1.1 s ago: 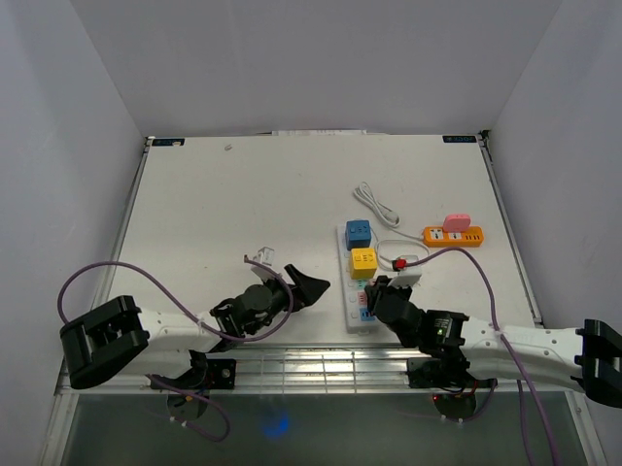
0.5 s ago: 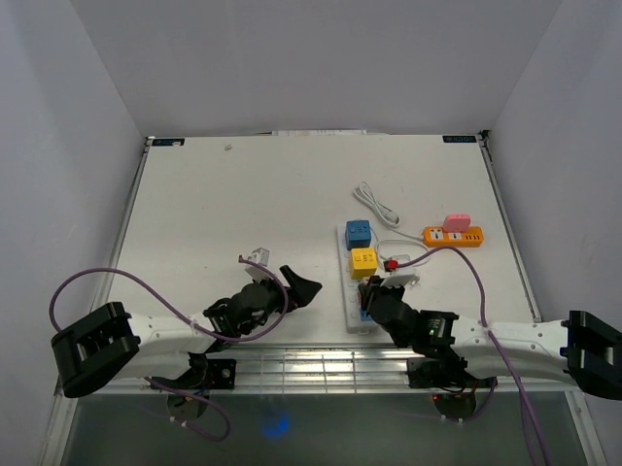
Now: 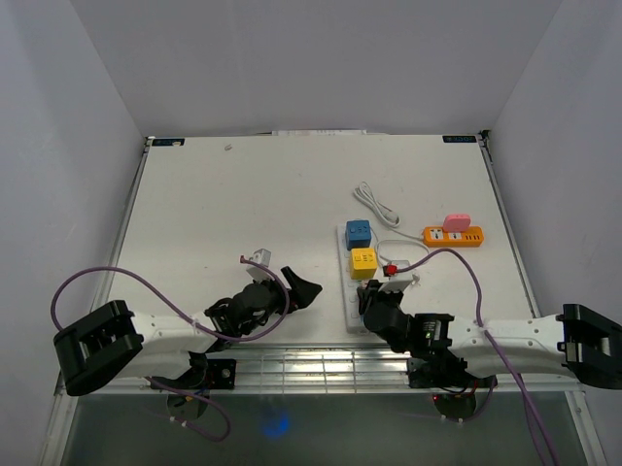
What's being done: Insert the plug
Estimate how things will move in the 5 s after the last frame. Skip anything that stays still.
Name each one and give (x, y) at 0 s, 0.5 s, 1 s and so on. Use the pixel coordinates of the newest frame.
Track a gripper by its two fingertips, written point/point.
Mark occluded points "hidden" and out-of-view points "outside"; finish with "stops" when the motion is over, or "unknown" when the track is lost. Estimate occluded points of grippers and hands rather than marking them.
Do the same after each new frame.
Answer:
white power strip: (357, 279) (357, 279) (357, 279) (357, 278) (357, 278) (352, 275) (342, 259) (323, 230) (313, 221) stops
blue cube adapter: (358, 234) (358, 234) (358, 234) (358, 233) (358, 233) (354, 231) (346, 216) (325, 187) (313, 179) stops
yellow cube adapter: (363, 263) (363, 263) (363, 263) (363, 261) (363, 261) (358, 259) (348, 243) (327, 213) (316, 203) stops
white power cord: (389, 226) (389, 226) (389, 226) (389, 226) (389, 226) (388, 226) (383, 220) (372, 208) (364, 204) stops
robot's left gripper: (299, 291)/(320, 286) (299, 293)/(320, 288) (299, 293)/(320, 288) (299, 294)/(320, 289) (301, 293)/(323, 288) (302, 293)/(323, 289) (293, 283)/(313, 277) (281, 281)/(300, 275) (278, 282)/(298, 276) (275, 280)/(297, 275) (281, 268)/(305, 269)
robot's right gripper: (360, 288)/(369, 287) (363, 289)/(373, 288) (362, 289)/(371, 289) (359, 290)/(369, 290) (358, 292)/(368, 291) (352, 290)/(361, 289) (343, 278)/(353, 278) (319, 235)/(328, 234) (301, 238)/(326, 232) (297, 215)/(327, 205) (346, 250)/(375, 236)

